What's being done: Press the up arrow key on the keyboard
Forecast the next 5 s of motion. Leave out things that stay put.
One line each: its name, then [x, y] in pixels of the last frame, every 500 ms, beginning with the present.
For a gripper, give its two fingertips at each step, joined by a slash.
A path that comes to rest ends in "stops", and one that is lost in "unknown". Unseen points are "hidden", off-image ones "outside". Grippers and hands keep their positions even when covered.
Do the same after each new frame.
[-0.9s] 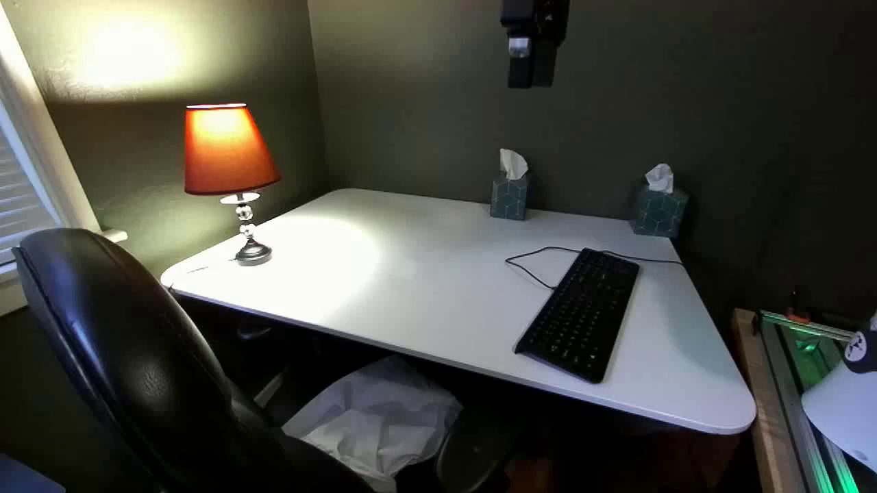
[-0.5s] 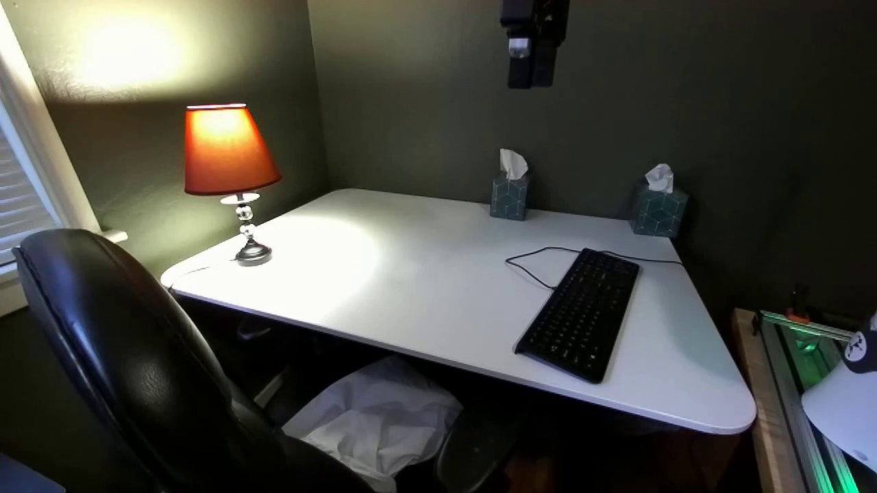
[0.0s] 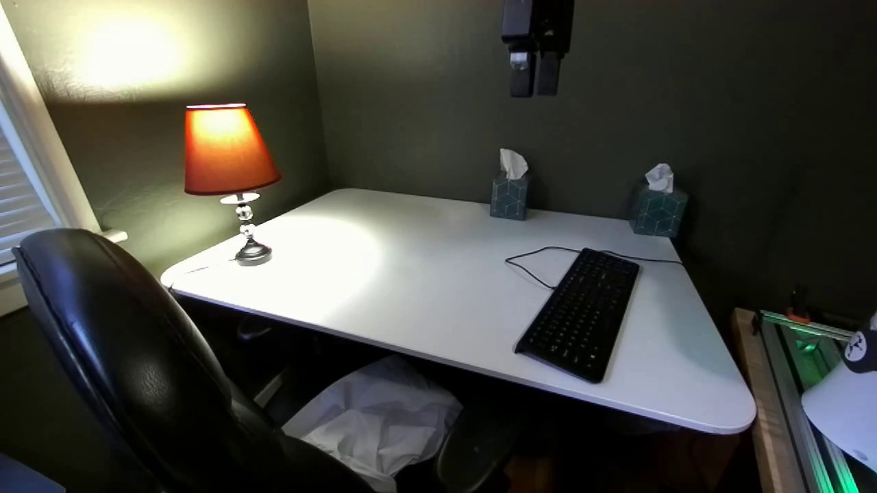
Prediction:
gripper: [547, 94]/[524, 97] [563, 124]/[535, 127] [573, 145]/[557, 153] [581, 155]/[568, 167] [579, 153]/[567, 165] [607, 167]/[596, 184] [619, 195]/[608, 214] [613, 219]/[604, 239] [623, 236]/[617, 253] [631, 253]/[629, 258] [631, 261]/[631, 261]

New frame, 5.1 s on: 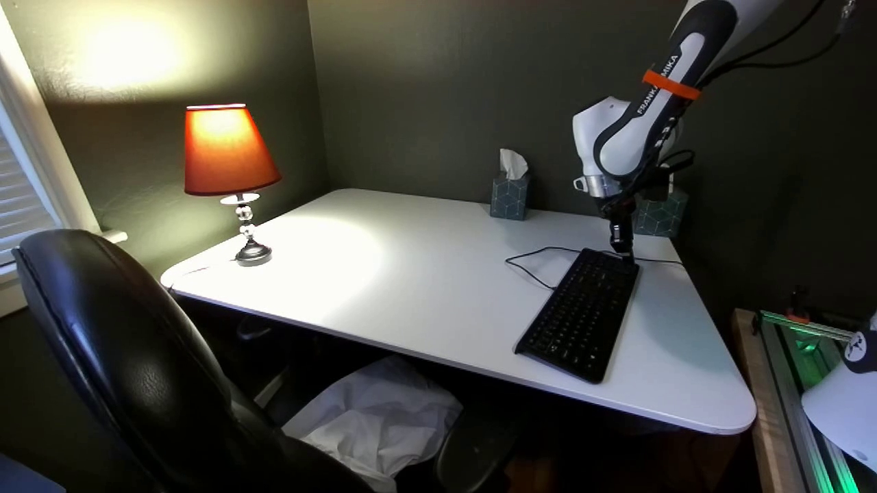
gripper: [630, 262]/[630, 262] [626, 269]/[626, 269] [620, 270]/[620, 270] [617, 273]/[617, 273] [615, 276]/[615, 276] [613, 277]/[613, 278] [613, 277]/[613, 278] [612, 271]/[612, 271] [612, 254]/[610, 261] [622, 232]/[618, 247] [626, 209]/[619, 224]

